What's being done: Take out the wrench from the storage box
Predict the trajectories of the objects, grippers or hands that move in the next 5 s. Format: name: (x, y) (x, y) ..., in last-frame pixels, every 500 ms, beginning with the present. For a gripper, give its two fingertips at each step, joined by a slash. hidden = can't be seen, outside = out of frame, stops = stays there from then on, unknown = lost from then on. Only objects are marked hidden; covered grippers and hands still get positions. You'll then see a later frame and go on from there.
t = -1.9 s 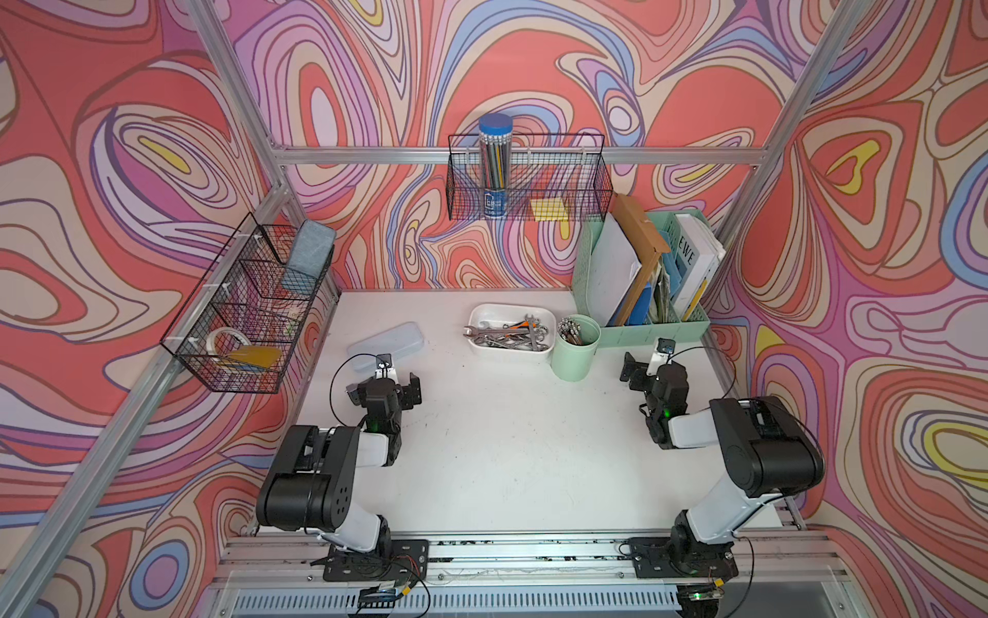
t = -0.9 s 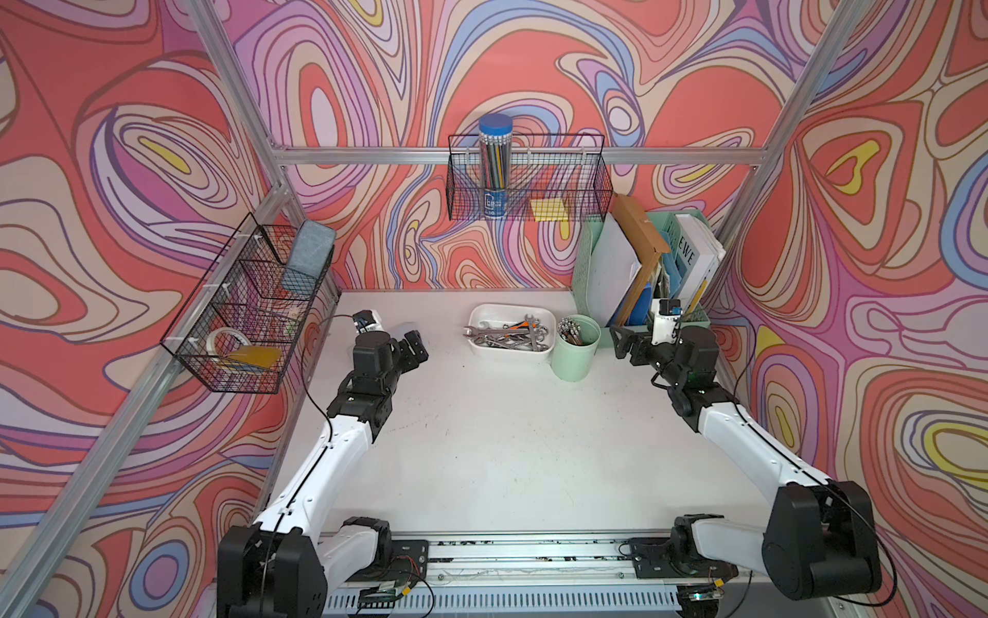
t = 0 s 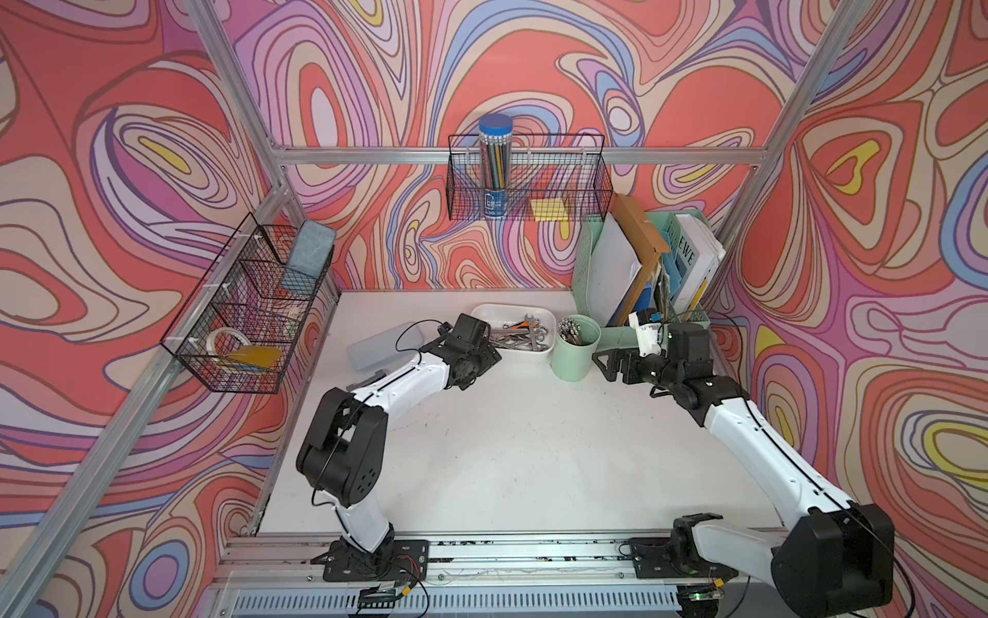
white storage box: (513, 329) (513, 329) (513, 330) (514, 331) (512, 342) (508, 357) (508, 384) (512, 411) (514, 420) stops
long silver combination wrench: (506, 331) (506, 331) (507, 331) (508, 332) (507, 342) (504, 356) (506, 382) (510, 408) (513, 416) stops
small silver open-end wrench: (534, 335) (534, 335) (535, 336) (536, 339) (528, 360) (519, 380) (514, 409) (513, 439) (517, 448) stops
orange-handled adjustable wrench: (514, 326) (514, 326) (515, 327) (516, 328) (516, 342) (515, 359) (516, 386) (520, 413) (523, 422) stops
robot's left gripper: (472, 374)/(494, 354) (486, 355)/(504, 337) (489, 358)/(503, 346) (489, 354)/(497, 347) (476, 348)/(479, 346) (474, 353)/(477, 352) (473, 380)/(476, 379) (479, 399)/(482, 399) (482, 406)/(485, 405) (471, 397)/(489, 398) (443, 382)/(481, 389)
robot's right gripper: (594, 356)/(625, 353) (592, 358)/(624, 355) (591, 360)/(622, 358) (590, 362)/(621, 359) (589, 362)/(621, 359) (590, 362)/(621, 359) (588, 363)/(619, 360) (563, 388)/(596, 382) (534, 417)/(568, 408) (510, 415)/(541, 405) (503, 411)/(524, 404)

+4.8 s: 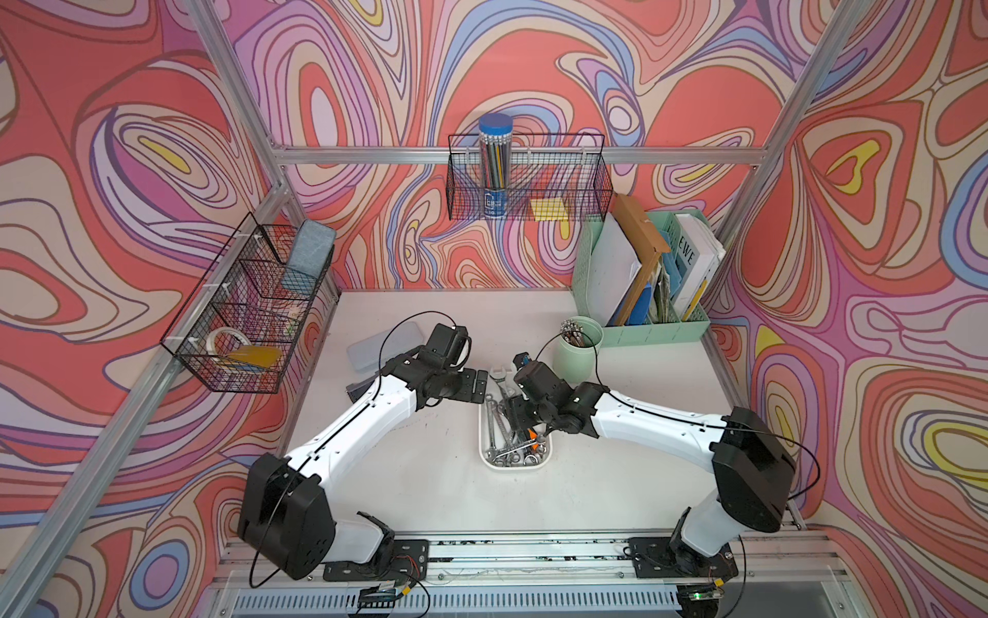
long silver combination wrench: (513, 416) (513, 416) (513, 416) (513, 416) (513, 408) (520, 400) (534, 400) (564, 436) (576, 451) stops
robot's left gripper: (447, 382)/(485, 388) (446, 399)/(483, 404) stops
robot's right gripper: (504, 411)/(530, 402) (504, 415)/(519, 409) (506, 410)/(514, 407) (505, 408)/(513, 405) (502, 400)/(510, 397) (501, 386)/(509, 383) (515, 384)/(524, 382) (561, 430)/(570, 429) (567, 436)/(576, 437) stops

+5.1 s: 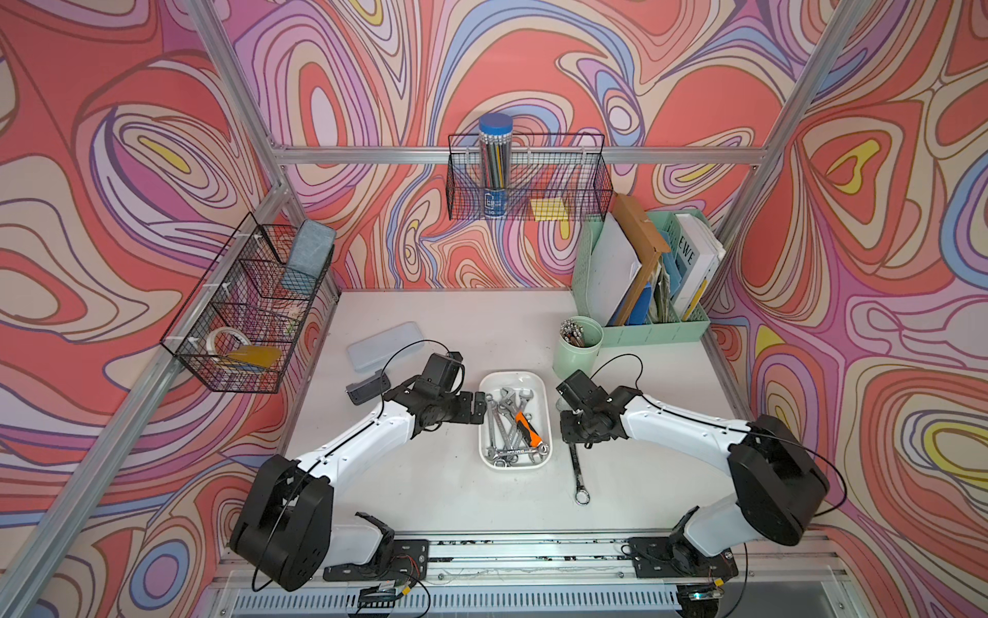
small silver open-end wrench: (517, 451) (517, 451) (517, 451) (517, 451) (522, 445) (562, 426) (592, 424) (591, 437) stops
robot's right gripper: (564, 433)/(579, 433) (517, 431)/(530, 418) (518, 456)/(526, 441) (517, 455)/(519, 451) (518, 450)/(519, 447) (542, 427)/(544, 424) (597, 431)/(600, 430) (586, 439)/(590, 439) (587, 440)/(596, 441) (532, 409)/(547, 405) (516, 426)/(530, 419)

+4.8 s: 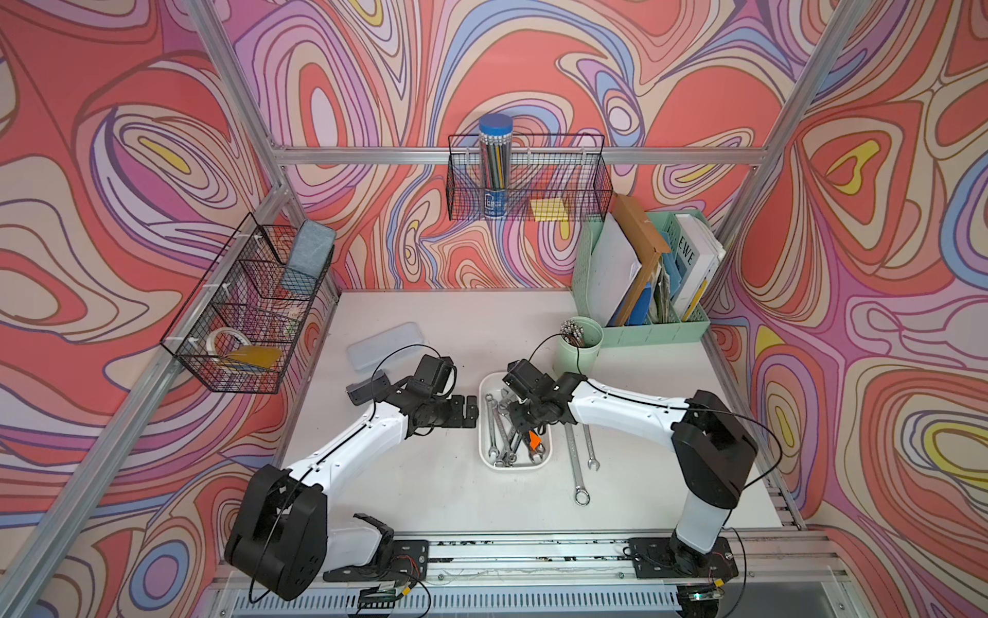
orange-handled adjustable wrench: (525, 426) (525, 426) (525, 426) (537, 416) (569, 413) (603, 423) (611, 432) stops
robot's left gripper: (441, 414)/(477, 413) (440, 414)/(477, 413) (442, 414)/(478, 413) (447, 415)/(483, 414) (460, 410)/(493, 407) (467, 406)/(499, 402) (468, 407)/(499, 403) (469, 408)/(500, 404) (466, 406)/(498, 402) (460, 410)/(493, 407) (459, 412)/(493, 409)
robot's right gripper: (514, 419)/(529, 413) (515, 424)/(528, 418) (516, 420)/(525, 416) (525, 410)/(534, 406) (555, 407)/(565, 403) (597, 421)/(608, 419) (605, 428)/(616, 428) (602, 431)/(615, 431) (575, 403)/(594, 403) (523, 414)/(540, 415) (522, 423)/(535, 423)

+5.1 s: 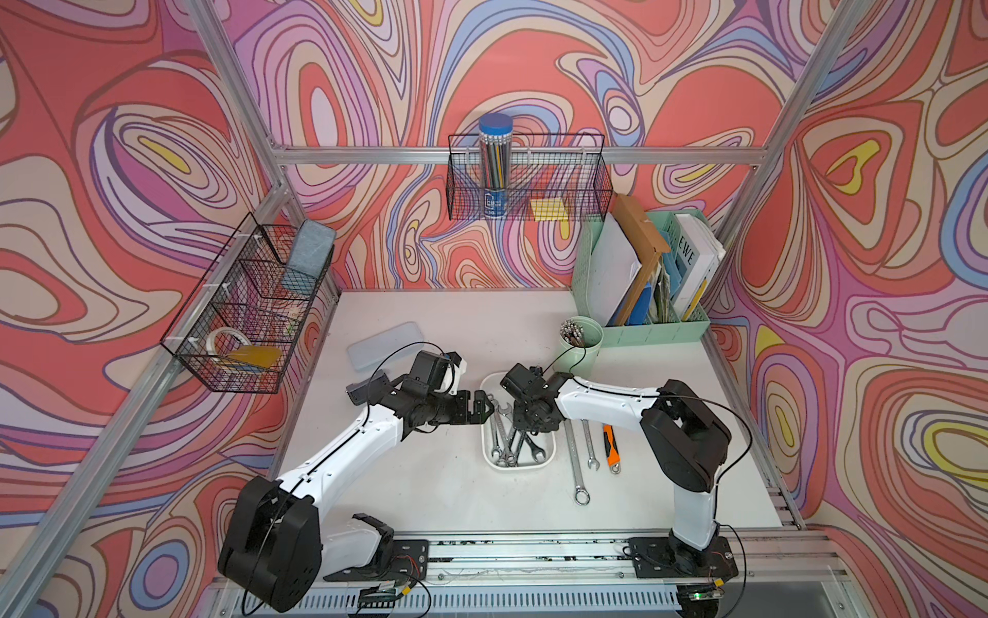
thin silver wrench: (520, 437) (522, 437) (520, 437) (519, 436) (526, 422) (596, 420) (626, 427) (634, 433) stops
robot's right gripper: (522, 423)/(535, 424) (519, 420)/(527, 421) (517, 417)/(522, 418) (517, 416)/(520, 416) (525, 398)/(528, 399) (591, 394)/(594, 394) (624, 408)/(627, 408) (625, 418)/(628, 418) stops

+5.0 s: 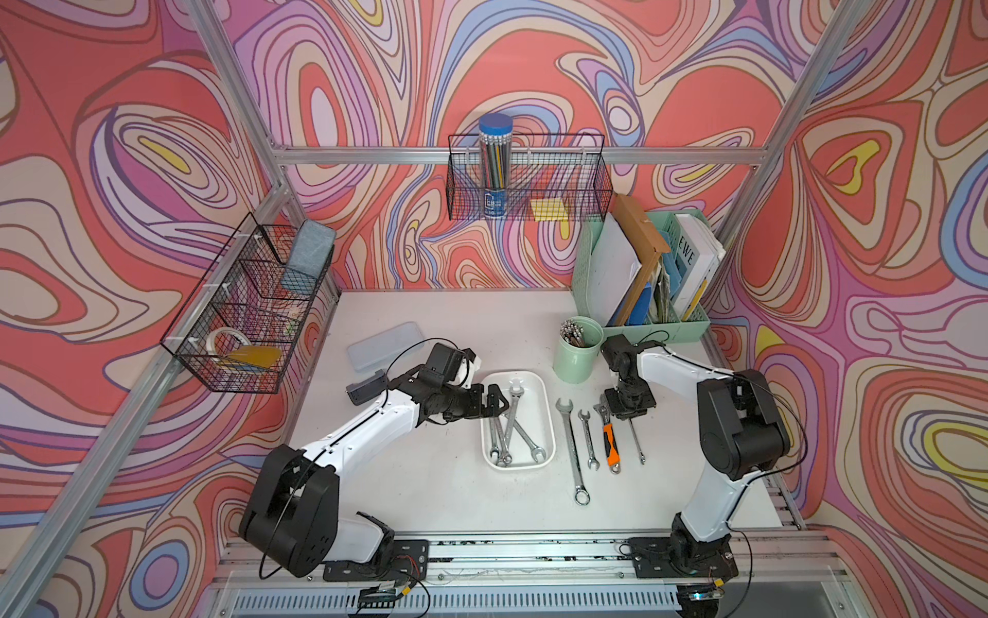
robot's left gripper: (475, 411)/(508, 406) (475, 413)/(508, 408) (487, 407)/(521, 407) (500, 414)/(526, 418) (506, 423)/(518, 426) (507, 426)/(518, 429) (507, 432)/(515, 436) (506, 430)/(515, 434) (511, 428)/(515, 430) stops
robot's right gripper: (623, 418)/(632, 416) (623, 415)/(634, 413) (608, 392)/(630, 392) (588, 385)/(622, 394) stops

